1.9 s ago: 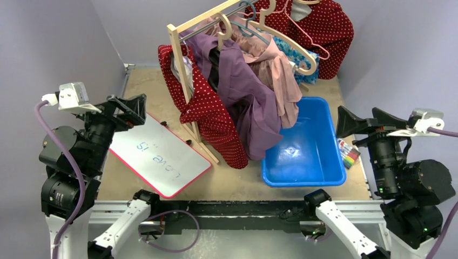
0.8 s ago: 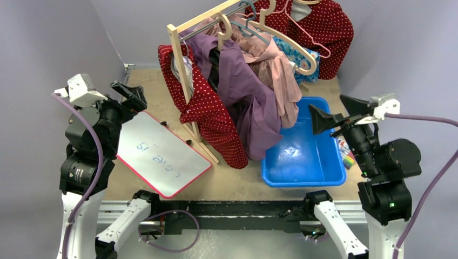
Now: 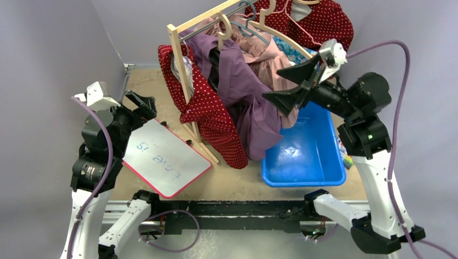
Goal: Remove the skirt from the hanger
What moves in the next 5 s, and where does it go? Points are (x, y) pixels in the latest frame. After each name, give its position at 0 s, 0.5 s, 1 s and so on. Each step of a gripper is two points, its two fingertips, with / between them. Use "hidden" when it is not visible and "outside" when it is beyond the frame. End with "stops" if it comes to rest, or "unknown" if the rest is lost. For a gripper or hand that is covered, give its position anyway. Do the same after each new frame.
red polka-dot skirt: (203, 111) (203, 111) (203, 110) (201, 108) (196, 102) (192, 92) (195, 88) (214, 115) (233, 144) (236, 153) (244, 161)
lavender plastic hanger: (193, 80) (193, 80) (193, 80) (190, 78) (188, 73) (188, 65) (193, 62) (206, 86) (219, 117) (216, 129) (224, 139)
purple skirt: (238, 97) (238, 97) (238, 97) (237, 96) (236, 96) (235, 96) (235, 96) (229, 94) stops
robot's left gripper: (130, 109)/(153, 98) (130, 110)/(153, 99) (131, 113)/(153, 102) (131, 113)/(155, 104) (125, 111)/(149, 102) (124, 109)/(148, 100) (128, 107)/(153, 100) (152, 101)/(174, 104) (171, 104)/(189, 110) (180, 106)/(193, 113) (164, 107)/(181, 109)
robot's right gripper: (263, 92)/(276, 71) (214, 92)/(230, 78) (204, 96)/(215, 89) (199, 91)/(205, 87) (195, 89)/(197, 87) (198, 89)/(200, 88) (199, 85)/(201, 84) (223, 109)/(225, 107) (237, 137)/(239, 135) (224, 146)/(225, 144) (239, 150)/(240, 148)

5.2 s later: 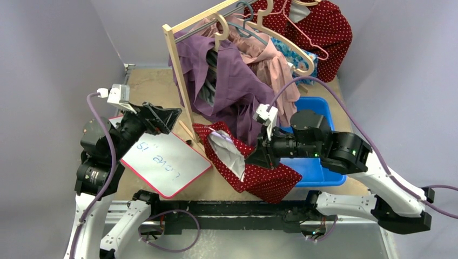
red polka-dot skirt: (248, 164) (220, 151) (192, 139) (188, 140) (186, 141) (187, 141) (187, 140) (188, 140) (188, 137) (192, 136) (200, 140)
lavender plastic hanger: (229, 143) (199, 130) (169, 118) (164, 117) (161, 116) (159, 117) (158, 118) (156, 118) stops
robot's left gripper: (162, 106)/(180, 108) (148, 109)/(166, 110) (148, 110)/(161, 114) (157, 100)/(167, 103) (159, 98)/(167, 101) (161, 98)/(162, 99) (150, 96)/(151, 96) (146, 98)/(147, 98) (142, 97)/(143, 96) (133, 98)/(134, 98) (133, 98)/(134, 98)
robot's right gripper: (245, 159)/(246, 157) (213, 152)/(214, 150) (188, 134)/(189, 132) (183, 134)/(184, 132) (180, 133)/(181, 132) (179, 134)/(184, 126) (206, 147)/(216, 128) (214, 146)/(219, 138) (221, 133)/(221, 133) (238, 130)/(238, 130) (250, 133)/(250, 133)

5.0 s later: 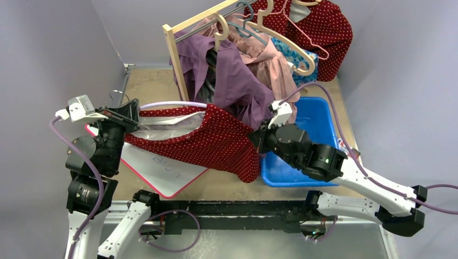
red polka-dot skirt: (200, 140) (206, 140) (212, 140) (216, 140) (217, 140) (233, 144) (297, 142) (330, 138) (288, 135) (293, 143) (292, 148)
lavender plastic hanger: (154, 115) (155, 115) (155, 111) (156, 109) (160, 107) (161, 108) (161, 111) (162, 114) stops
robot's left gripper: (133, 98)/(134, 98) (134, 99)/(135, 99) (135, 102)/(136, 101) (127, 96)/(127, 96) (142, 87)/(142, 87) (142, 85)/(143, 85) (137, 89)/(138, 89) (138, 90)/(138, 90) (139, 92)/(139, 91) (138, 92)/(139, 92) (136, 94)/(137, 94)
robot's right gripper: (250, 133)/(250, 133) (258, 133)/(258, 133) (262, 137)/(262, 137) (270, 135)/(270, 135) (239, 124)/(239, 124) (250, 109)/(250, 109) (333, 84)/(333, 84) (348, 78)/(348, 78) (301, 95)/(301, 95) (309, 103)/(309, 103) (294, 124)/(296, 125)

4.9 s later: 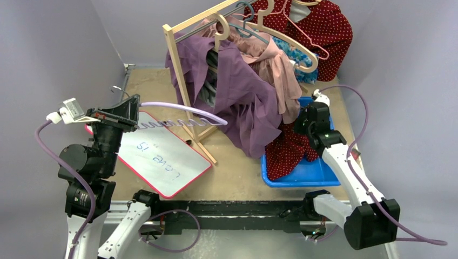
lavender plastic hanger: (160, 116) (160, 117) (169, 122) (175, 125) (174, 125) (173, 127) (173, 127) (173, 127) (181, 129) (193, 133) (215, 130)
robot's left gripper: (136, 94)/(137, 94) (137, 95)/(138, 95) (147, 98)/(148, 98) (158, 99)/(159, 99) (156, 100)/(157, 100) (155, 100)/(156, 100) (156, 100)/(157, 100) (154, 99)/(155, 99) (144, 96)/(154, 95) (124, 98)/(151, 97) (118, 100)/(145, 96)
robot's right gripper: (295, 123)/(295, 123) (298, 110)/(315, 115) (278, 123)/(294, 113) (263, 124)/(269, 106) (203, 139)/(212, 123) (202, 130)/(209, 122) (202, 130)/(203, 128) (196, 131)/(197, 130) (199, 131)/(200, 130) (215, 138)/(215, 136) (260, 152)/(261, 151)

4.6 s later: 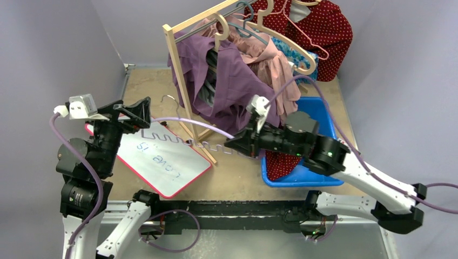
lavender plastic hanger: (196, 134) (222, 129) (244, 121) (241, 105) (211, 89) (201, 81) (195, 81) (188, 79) (189, 83) (191, 88) (192, 87)
robot's right gripper: (225, 141)/(225, 140) (270, 148)/(270, 147) (277, 139)/(278, 138) (270, 125)/(271, 124) (235, 107)/(236, 106) (227, 102)/(228, 101) (219, 102)/(221, 100) (214, 104)/(215, 103) (215, 120)/(228, 106) (252, 132)/(269, 121) (241, 112)/(263, 101)

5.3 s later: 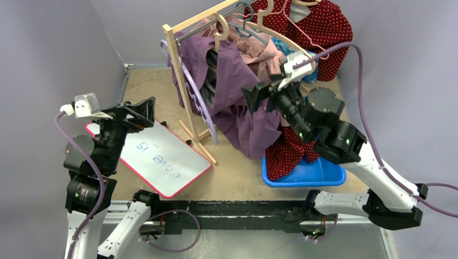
lavender plastic hanger: (192, 87) (192, 85) (192, 84) (192, 83) (192, 82) (193, 82) (193, 82) (194, 82) (194, 82) (193, 82) (184, 75)
purple skirt: (228, 93) (228, 93) (225, 92) (223, 90) (217, 85) (213, 75) (223, 82) (243, 129) (256, 156) (255, 169) (243, 157)
wooden hanger: (217, 57) (217, 57) (215, 56) (213, 54) (211, 50) (213, 44) (229, 53) (246, 100) (254, 130) (251, 147) (231, 131)
robot's left gripper: (129, 100)/(153, 97) (131, 100)/(154, 97) (131, 101)/(154, 98) (132, 101)/(155, 98) (132, 101)/(155, 98) (131, 102)/(154, 98) (132, 103)/(154, 99) (140, 103)/(162, 98) (145, 102)/(166, 98) stops
robot's right gripper: (244, 85)/(269, 74) (236, 71)/(258, 61) (232, 72)/(243, 65) (230, 71)/(232, 70) (229, 71)/(230, 70) (226, 68)/(227, 67) (243, 71)/(244, 70) (262, 120)/(264, 119) (275, 148)/(276, 147) (277, 160)/(277, 159) (254, 139)/(255, 138)

